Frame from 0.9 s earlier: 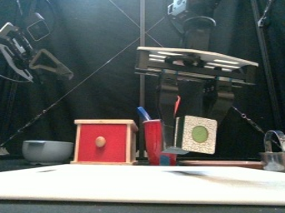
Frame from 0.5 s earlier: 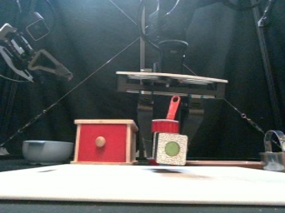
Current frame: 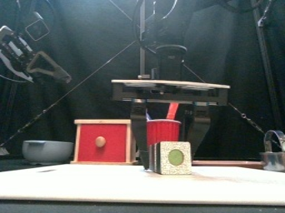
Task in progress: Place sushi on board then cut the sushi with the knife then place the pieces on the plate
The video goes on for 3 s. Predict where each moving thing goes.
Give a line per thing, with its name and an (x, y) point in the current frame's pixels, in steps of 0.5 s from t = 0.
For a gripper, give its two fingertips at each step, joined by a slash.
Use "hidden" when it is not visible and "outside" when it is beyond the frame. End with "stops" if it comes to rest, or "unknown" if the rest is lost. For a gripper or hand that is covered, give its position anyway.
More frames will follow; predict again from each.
robot's left gripper: (60, 84)/(60, 84) (59, 85)/(59, 85) (60, 85)/(60, 85) (63, 82)/(63, 82) (64, 84)/(64, 84) (65, 85)/(65, 85) (65, 86)/(65, 86)
robot's right gripper: (138, 148)/(177, 151) (145, 110)/(180, 113) (153, 63)/(174, 73) (164, 63)/(176, 71) (170, 79)/(175, 88) (162, 94)/(167, 105) (166, 101)/(170, 111)

